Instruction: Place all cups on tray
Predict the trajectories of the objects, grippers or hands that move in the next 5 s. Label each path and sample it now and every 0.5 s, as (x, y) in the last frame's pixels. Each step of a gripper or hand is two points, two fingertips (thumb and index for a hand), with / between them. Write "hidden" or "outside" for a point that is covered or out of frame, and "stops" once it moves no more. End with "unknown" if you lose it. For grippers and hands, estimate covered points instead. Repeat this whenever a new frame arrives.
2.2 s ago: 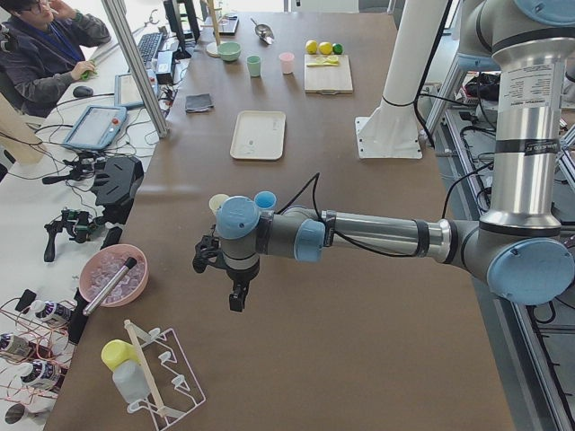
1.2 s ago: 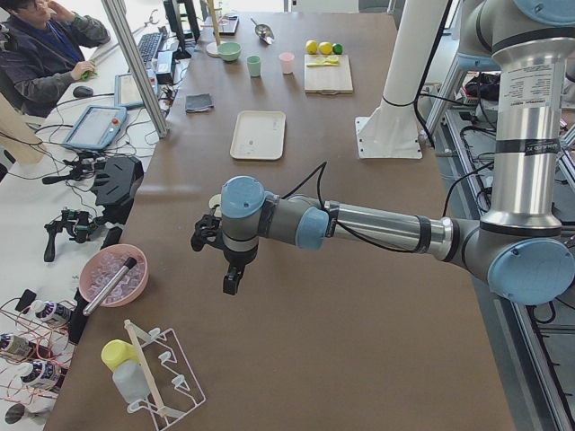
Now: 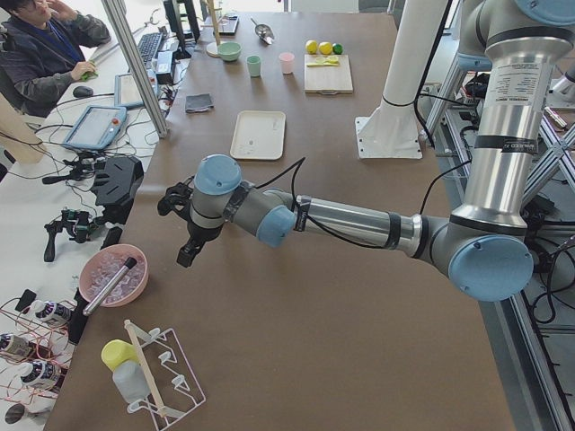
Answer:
cream cup: hidden (220, 208) (220, 208) (220, 208) (220, 205) (221, 186) (228, 166) (236, 149) hidden hidden (239, 144)
robot's left gripper: (187, 263)/(208, 238) (185, 246)/(202, 223) (204, 221)/(213, 200) (210, 218)/(217, 201) (222, 217)/(224, 213) (218, 195)/(219, 195) (232, 159)/(232, 159) (240, 148)/(240, 147) (238, 150)/(240, 137) (230, 172)/(235, 153) (245, 213)/(254, 193)
robot's right gripper: (278, 4)/outside (263, 20)/(263, 12) (257, 46)/(258, 38) stops

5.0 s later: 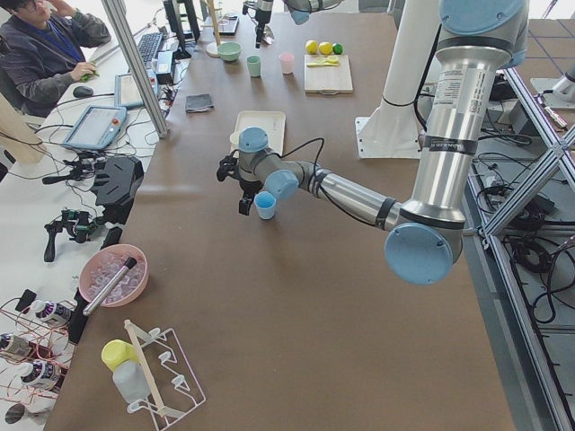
blue cup: (265, 205) (265, 205) (265, 205) (264, 200) (260, 180) (262, 151) (265, 145) (267, 140) stops
hand on the left: (52, 11)/(46, 1) (52, 11)/(46, 2) (52, 12)/(47, 3) (53, 14)/(49, 5) (58, 16)/(53, 6) (62, 18)/(57, 9) (64, 18)/(59, 9) stops
robot's left gripper: (245, 213)/(255, 194) (253, 222)/(262, 204) (257, 221)/(265, 205) (261, 214)/(264, 208) (253, 184)/(253, 183) (261, 149)/(261, 148) (264, 141)/(264, 141) (260, 142)/(263, 131) (234, 160)/(241, 142) (227, 176)/(235, 158) (226, 177)/(235, 159)
robot's right gripper: (257, 50)/(259, 41) (257, 50)/(259, 41) (257, 50)/(259, 41) (257, 50)/(259, 41) (257, 50)/(259, 41) (257, 50)/(259, 41) (257, 50)/(259, 41) (257, 50)/(259, 42) (252, 52)/(253, 42) (253, 54)/(253, 45) (257, 62)/(257, 54)

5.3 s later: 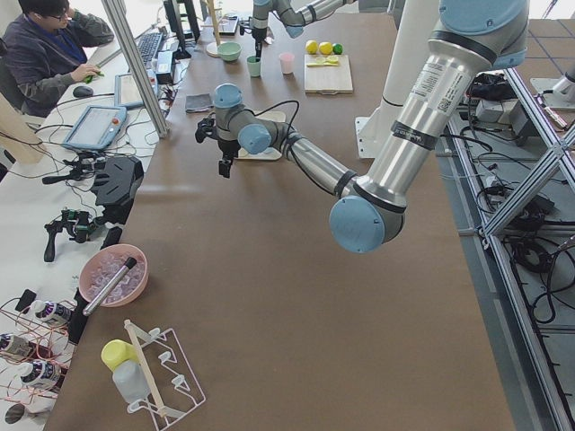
green cup: (254, 66) (251, 79) (247, 92) (246, 101) (246, 106) (247, 111) stops
pink cup: (287, 63) (287, 63) (287, 63) (287, 63) (287, 63) (287, 63) (287, 63) (286, 63) (286, 63) (283, 73) (278, 90)
hand on the left: (67, 16)/(63, 8) (63, 17)/(58, 8) (59, 17)/(54, 7) stops
robot's right gripper: (257, 63)/(257, 58) (252, 62)/(252, 62) (246, 78)/(246, 78) (250, 105)/(251, 105) (248, 107)/(252, 102) (258, 77)/(262, 68) (278, 62)/(278, 53) (287, 57)/(286, 48) (284, 60)/(283, 55) (278, 60)/(278, 60) (271, 77)/(272, 76)

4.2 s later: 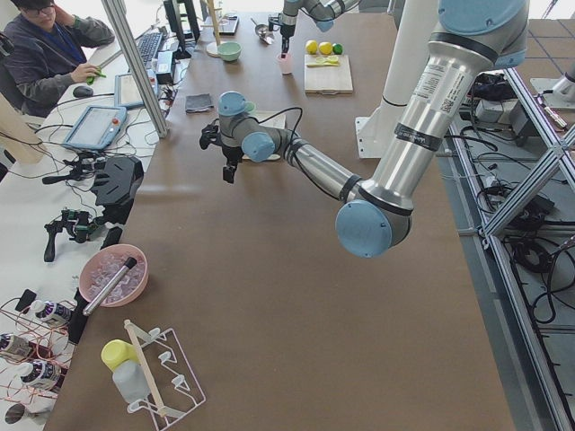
pink cup: (286, 63) (281, 80) (276, 97) (273, 111) (274, 115) stops
robot's left gripper: (231, 183)/(239, 164) (230, 182)/(239, 163) (230, 182)/(238, 163) (230, 182)/(239, 163) (231, 183)/(239, 164) (229, 184)/(237, 165) (214, 208)/(225, 187) (195, 255)/(211, 230) (219, 305)/(233, 276) (234, 322)/(246, 291) (234, 320)/(247, 290)
robot's right gripper: (282, 59)/(282, 58) (274, 63)/(274, 62) (273, 89)/(273, 88) (272, 106)/(272, 106) (267, 107)/(270, 99) (257, 91)/(261, 79) (250, 50)/(252, 39) (266, 12)/(264, 3) (288, 11)/(288, 3) stops

